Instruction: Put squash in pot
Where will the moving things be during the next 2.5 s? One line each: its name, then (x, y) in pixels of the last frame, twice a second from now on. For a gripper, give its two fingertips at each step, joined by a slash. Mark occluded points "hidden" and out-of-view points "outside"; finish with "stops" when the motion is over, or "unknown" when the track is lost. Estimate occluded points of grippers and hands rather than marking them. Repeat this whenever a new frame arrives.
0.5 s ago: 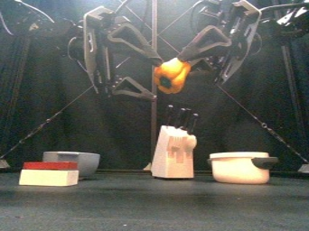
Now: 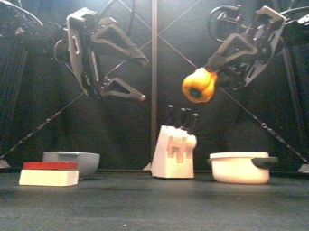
yellow bell pepper: (199, 85) (225, 120) (232, 138) (236, 160) hidden hidden
left gripper: (146, 62)/(144, 98) (129, 54)/(137, 98) (105, 58)/(126, 109) (105, 57)/(126, 109) (101, 68)/(122, 117) (95, 84)/(117, 129)
right gripper: (207, 69)/(210, 80) (229, 107)/(234, 117) (233, 126)/(240, 134) (232, 125)/(239, 138) (233, 127)/(240, 141) (235, 131)/(242, 144)

